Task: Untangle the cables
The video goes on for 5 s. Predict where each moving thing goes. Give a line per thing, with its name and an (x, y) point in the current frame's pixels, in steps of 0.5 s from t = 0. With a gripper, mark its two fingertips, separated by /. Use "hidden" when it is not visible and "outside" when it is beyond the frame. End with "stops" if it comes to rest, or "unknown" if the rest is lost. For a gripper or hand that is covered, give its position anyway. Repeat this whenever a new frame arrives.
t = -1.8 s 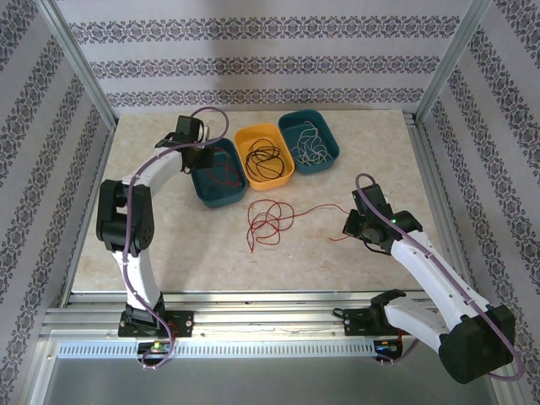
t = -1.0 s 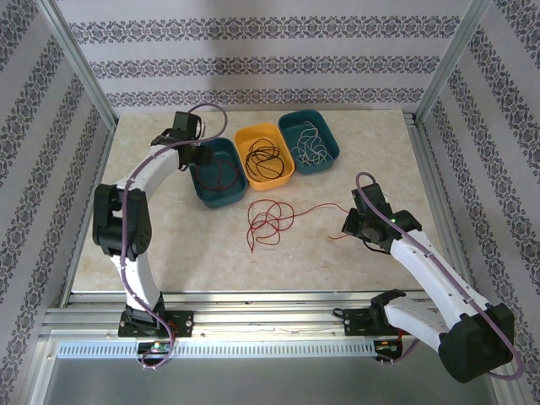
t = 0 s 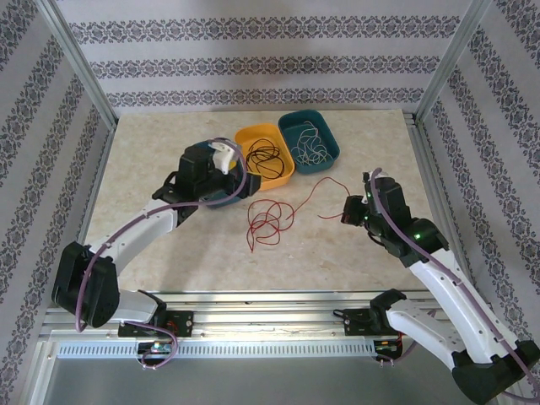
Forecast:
red cable: (310, 202) (300, 192) (294, 189) (271, 171) (240, 150) (222, 151) (214, 156) (211, 156) (207, 148) (209, 154) (210, 159)
robot's left gripper: (236, 163)/(259, 176) (266, 177)/(280, 189) (280, 182)/(283, 183) (269, 168)/(269, 168) (224, 145)/(224, 145) (209, 148)/(209, 148) (200, 156)/(200, 156) (198, 155)/(198, 155) (195, 148)/(195, 148) (192, 151)/(192, 151) (189, 159)/(189, 159)
robot's right gripper: (349, 202)/(349, 202) (325, 189)/(325, 189) (317, 185)/(317, 185) (308, 187)/(316, 186) (306, 189)/(319, 188) (310, 189)/(325, 188) (306, 189)/(336, 188) (310, 189)/(340, 190) stops

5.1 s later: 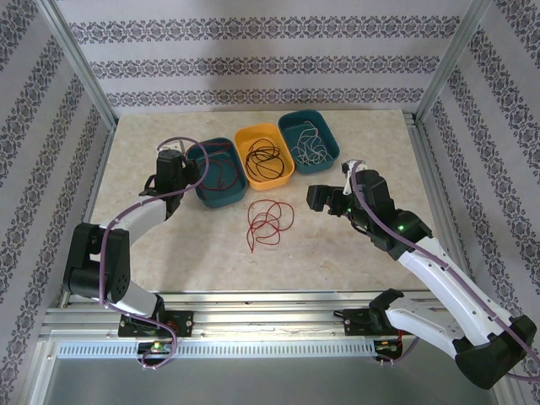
robot's left gripper: (189, 164)/(189, 164) (194, 169)/(194, 169) (199, 165)/(201, 165) (194, 162)/(211, 162) (187, 147)/(209, 145) (192, 148)/(209, 148) (210, 163)/(227, 165) (237, 206)/(253, 211) (218, 212)/(246, 215) (214, 215)/(243, 216) (217, 218)/(245, 219)
robot's right gripper: (312, 190)/(342, 192) (320, 189)/(350, 194) (332, 188)/(360, 197) (327, 190)/(355, 199) (319, 190)/(347, 197) (320, 189)/(347, 196) (313, 197)/(339, 202) (304, 208)/(325, 211) (291, 211)/(303, 211) (290, 221)/(301, 221) (301, 227)/(308, 227)

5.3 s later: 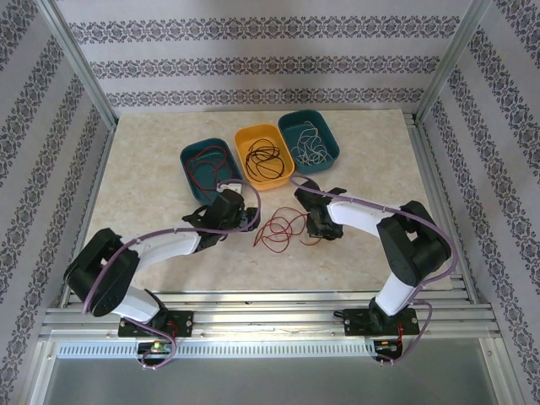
red cable: (290, 227) (291, 228) (291, 228) (291, 228) (291, 228) (291, 227) (278, 212) (262, 193) (246, 174) (245, 171) (241, 170)
red cable: (275, 234) (276, 235) (276, 235) (276, 235) (276, 235) (275, 235) (271, 232) (267, 228) stops
robot's left gripper: (234, 212)/(255, 213) (264, 204)/(276, 209) (274, 210)/(283, 214) (276, 211)/(282, 213) (275, 211)/(280, 213) (272, 211)/(272, 211) (260, 187)/(260, 187) (239, 168)/(239, 168) (227, 159)/(227, 159) (228, 155)/(228, 155) (227, 154)/(227, 154)
robot's right gripper: (321, 233)/(327, 234) (323, 235)/(329, 236) (323, 235)/(329, 236) (323, 235)/(329, 236) (323, 235)/(329, 236) (324, 235)/(329, 236) (324, 235)/(329, 236) (323, 235)/(330, 236) (322, 229)/(334, 232) (289, 215)/(304, 217) (274, 218)/(280, 219)

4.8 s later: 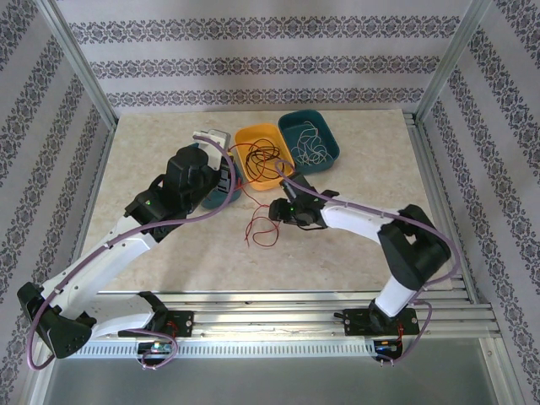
red cable: (245, 170) (238, 169) (213, 159) (205, 151) (210, 153) (214, 160) (215, 169) stops
red cable: (262, 225) (267, 225) (286, 230) (294, 233) stops
robot's left gripper: (228, 155)/(228, 155) (219, 150)/(219, 150) (184, 138)/(184, 138) (177, 125)/(177, 125) (187, 128)/(187, 128) (194, 142)/(194, 142) (197, 162)/(197, 162) (190, 167)/(204, 166) (174, 154)/(204, 151) (167, 176)/(193, 164) (181, 179)/(204, 167)
robot's right gripper: (274, 213)/(288, 216) (284, 221)/(284, 221) (309, 230)/(309, 230) (314, 231)/(314, 231) (315, 232)/(315, 232) (314, 230)/(314, 230) (313, 230)/(313, 230) (313, 230)/(313, 230) (314, 229)/(314, 229) stops

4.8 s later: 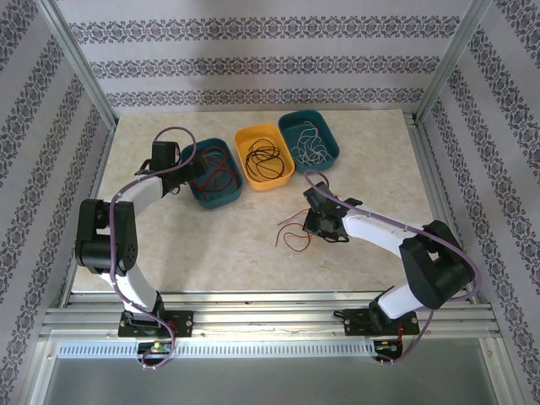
red cable: (295, 230) (294, 228) (289, 219) (284, 205) (269, 178) (235, 149) (215, 135) (216, 133) (216, 132) stops
robot's left gripper: (178, 178)/(201, 166) (187, 173)/(208, 161) (190, 172)/(210, 159) (191, 169)/(211, 155) (166, 157)/(191, 146) (144, 172)/(173, 161) (141, 179)/(171, 168) (143, 180)/(172, 169) (144, 182)/(174, 171) stops
robot's right gripper: (315, 227)/(315, 227) (314, 222)/(314, 222) (308, 210)/(308, 210) (301, 195)/(301, 195) (289, 159)/(289, 159) (247, 122)/(247, 122) (224, 115)/(224, 115) (234, 111)/(234, 111) (233, 116)/(233, 116) (230, 107)/(231, 107) (230, 102)/(231, 102)

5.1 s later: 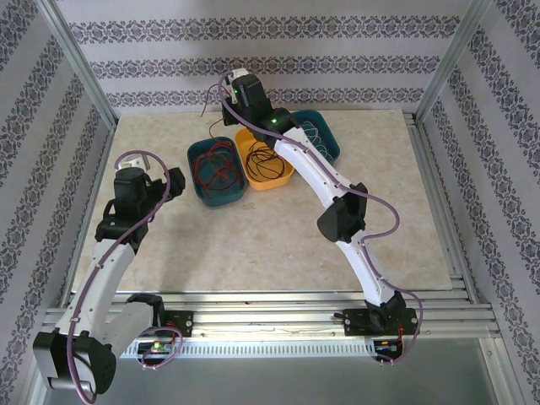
red cable: (217, 127) (220, 137) (215, 157) (217, 165) (218, 170) stops
robot's left gripper: (146, 184)/(176, 173) (148, 184)/(177, 174) (149, 185)/(178, 175) (149, 185)/(178, 175) (149, 185)/(178, 175) (151, 186)/(179, 175) (152, 190)/(180, 179) (149, 206)/(176, 195) (142, 200)/(172, 191) (149, 199)/(178, 195) (163, 186)/(190, 187)
robot's right gripper: (230, 102)/(231, 102) (234, 111)/(235, 111) (226, 138)/(226, 138) (227, 150)/(228, 150) (225, 163)/(230, 162) (224, 156)/(236, 154) (242, 145)/(262, 142) (320, 174)/(354, 174) (367, 197)/(401, 205) (369, 203)/(402, 210) (365, 203)/(397, 209)

